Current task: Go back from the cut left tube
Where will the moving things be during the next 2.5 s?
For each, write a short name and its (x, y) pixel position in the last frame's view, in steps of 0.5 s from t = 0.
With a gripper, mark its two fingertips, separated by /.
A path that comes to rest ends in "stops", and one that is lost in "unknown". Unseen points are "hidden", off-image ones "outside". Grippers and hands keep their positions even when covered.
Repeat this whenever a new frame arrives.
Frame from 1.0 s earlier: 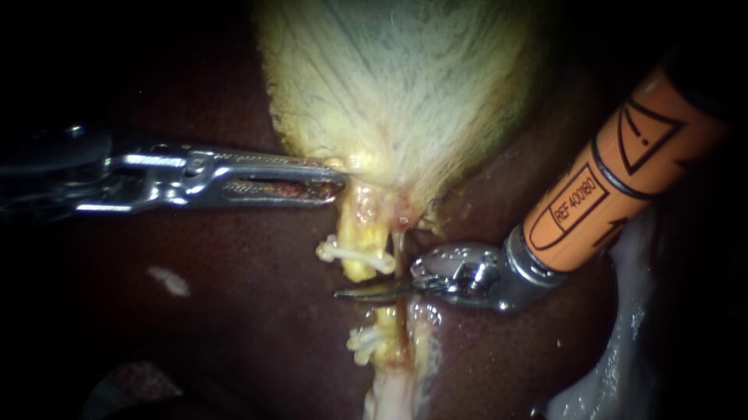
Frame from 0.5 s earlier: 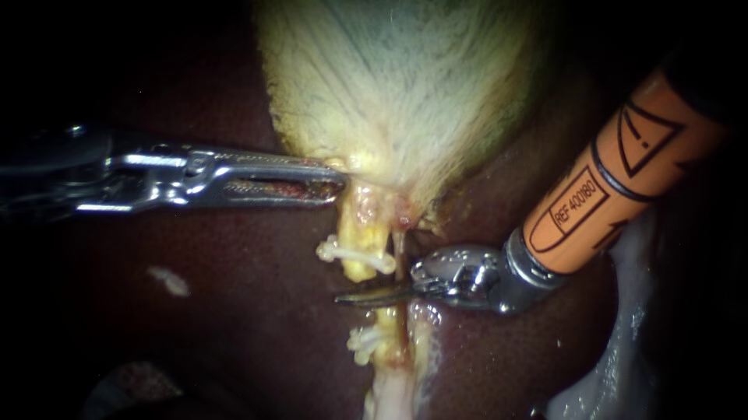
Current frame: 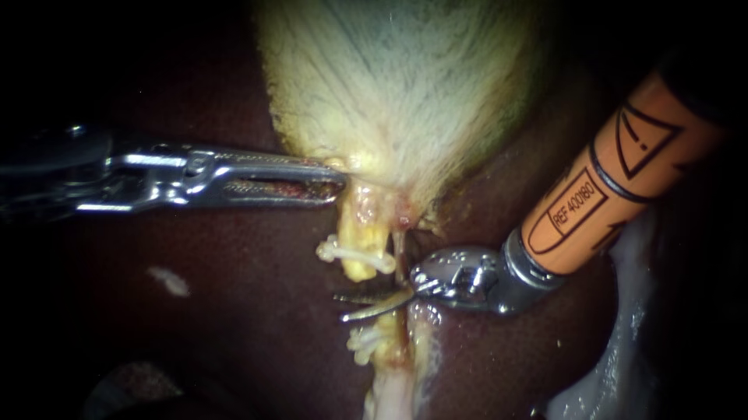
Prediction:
left gripper: (348, 177)/(340, 196) (346, 176)/(338, 195) (347, 177)/(340, 197) (363, 190)/(356, 208) (379, 202)/(372, 220) (388, 209)/(381, 226)
right gripper: (333, 296)/(341, 320) (387, 297)/(400, 340) (433, 293)/(449, 353) (449, 272)/(464, 335) (464, 252)/(478, 316) (473, 239)/(486, 304)

